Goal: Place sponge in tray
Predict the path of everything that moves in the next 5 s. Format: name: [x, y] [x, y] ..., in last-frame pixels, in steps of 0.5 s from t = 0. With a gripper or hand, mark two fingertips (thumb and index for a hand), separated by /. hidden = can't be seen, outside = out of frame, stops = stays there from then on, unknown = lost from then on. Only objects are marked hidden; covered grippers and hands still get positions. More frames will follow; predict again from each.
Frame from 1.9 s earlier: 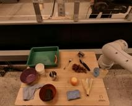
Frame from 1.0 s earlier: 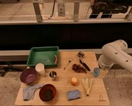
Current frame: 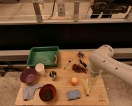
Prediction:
small red bowl: hidden hidden hidden [48, 18] [52, 18] [58, 16] [59, 16] stops
human hand: outside outside [54, 18]/[49, 18] [51, 18]/[47, 18] [52, 16]/[50, 16] [60, 15]/[58, 14] [57, 18]/[54, 18] [57, 19]/[53, 19] [55, 19]/[51, 18] outside outside
robot's right gripper: [92, 84]/[87, 68] [88, 88]/[82, 72] [86, 90]/[79, 74] [84, 93]/[76, 77] [82, 96]/[74, 81] [81, 98]/[73, 83] [80, 97]/[71, 82] [78, 99]/[70, 84] [76, 98]/[69, 83] [75, 98]/[68, 84] [75, 99]/[67, 84]

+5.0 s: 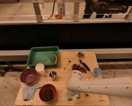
blue sponge: [73, 95] [73, 95] [73, 93] [72, 90] [70, 88] [71, 88] [71, 88] [70, 86] [68, 84] [67, 82] [66, 80]
robot's right gripper: [75, 99]/[67, 84] [74, 98]/[67, 85] [73, 97]/[68, 87] [73, 97]/[69, 88] [75, 100]/[68, 85] [75, 99]/[68, 84] [73, 94]/[68, 79] [72, 95]/[67, 81] [71, 91]/[69, 86] [71, 90]/[70, 87] [70, 86]/[70, 86]

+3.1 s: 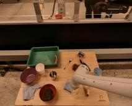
blue sponge: [71, 88] [69, 86] [68, 84] [67, 82] [66, 80] [64, 78] [63, 76] [62, 74] [60, 72] [59, 70] [58, 68]
robot's right gripper: [73, 93]/[68, 79] [72, 95]/[67, 83] [70, 89]/[69, 86] [71, 90]/[70, 87] [70, 86]/[70, 85] [68, 82]/[68, 81] [65, 80]/[65, 79] [63, 77]/[63, 76] [61, 74]/[61, 73] [58, 72]/[58, 71] [55, 69]/[55, 68]

